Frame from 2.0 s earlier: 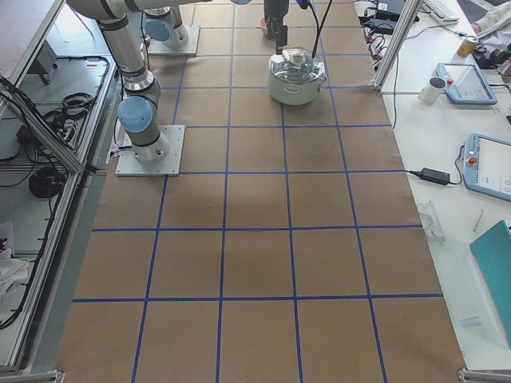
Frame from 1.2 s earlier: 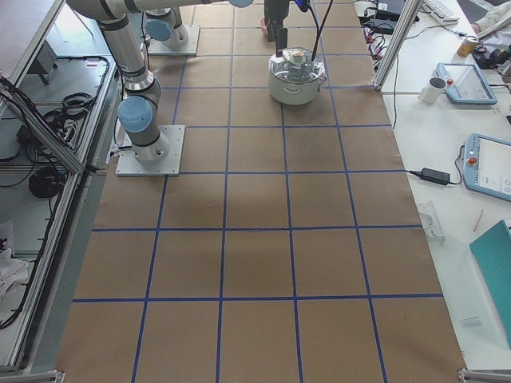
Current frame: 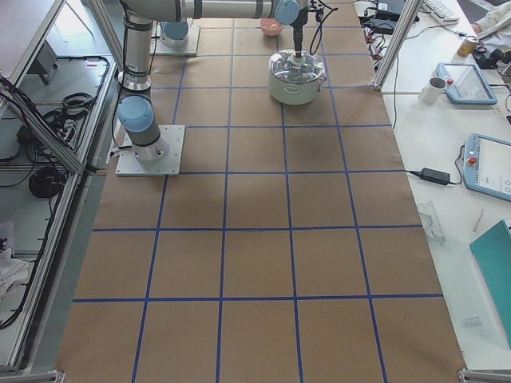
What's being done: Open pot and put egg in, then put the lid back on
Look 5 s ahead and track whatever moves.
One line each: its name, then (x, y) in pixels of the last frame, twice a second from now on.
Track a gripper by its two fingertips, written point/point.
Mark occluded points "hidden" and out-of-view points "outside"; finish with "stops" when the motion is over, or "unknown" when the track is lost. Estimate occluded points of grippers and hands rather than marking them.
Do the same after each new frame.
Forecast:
glass pot lid: (296, 65) (296, 65) (296, 64) (297, 64) (297, 63) (299, 67) (305, 84) (304, 109) (304, 118) (304, 122) (303, 124)
brown egg: (272, 26) hidden hidden hidden hidden (272, 26) hidden hidden hidden (274, 14) (286, 14)
robot's left gripper: (273, 2)/(275, 11) (273, 9)/(275, 18) (273, 16)/(276, 24) (273, 20)/(275, 28) (273, 22)/(275, 30) (272, 24)/(275, 32) (272, 26)/(274, 33) (272, 28)/(273, 33) (272, 25)/(274, 30) (272, 15)/(274, 20) (282, 14)/(284, 18)
robot's right gripper: (299, 45)/(299, 57) (301, 51)/(298, 63) (302, 53)/(298, 65) (301, 56)/(298, 64) (301, 53)/(300, 60) (304, 56)/(304, 62) (310, 75)/(312, 83) (310, 97)/(313, 106) (308, 110)/(312, 119) stops

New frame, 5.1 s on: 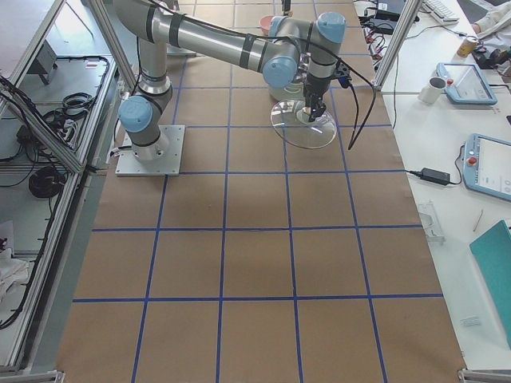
glass pot lid: (303, 124) (303, 124) (303, 124) (304, 123) (304, 122) (305, 120) (304, 101) (303, 82) (301, 66) (300, 58) (297, 59)
robot's left gripper: (285, 15)/(287, 20) (303, 40)/(304, 44) (296, 69)/(297, 73) (291, 76)/(291, 81) (290, 77)/(291, 82) (289, 70)/(291, 80) (280, 47)/(281, 56) (272, 8)/(276, 17) outside outside outside
robot's right gripper: (308, 112)/(312, 121) (308, 112)/(312, 121) (308, 112)/(312, 121) (308, 112)/(312, 122) (308, 112)/(312, 121) (309, 109)/(313, 118) (311, 91)/(313, 100) (308, 66)/(309, 74) (307, 51)/(307, 59) (303, 48)/(302, 55) (301, 50)/(300, 58)

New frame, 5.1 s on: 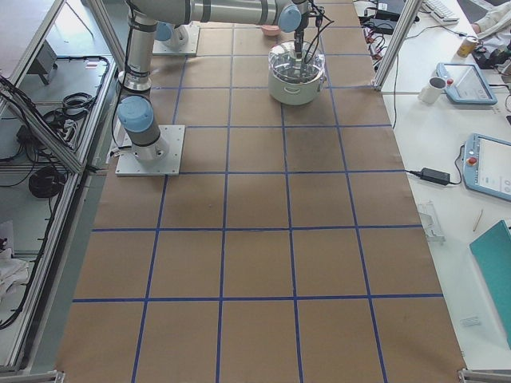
robot's right gripper: (301, 51)/(300, 58) (299, 53)/(298, 60) (299, 54)/(298, 61) (299, 54)/(298, 61) (300, 53)/(299, 61) (305, 48)/(304, 61) (304, 54)/(307, 68) (282, 50)/(286, 65) (273, 53)/(277, 68) stops

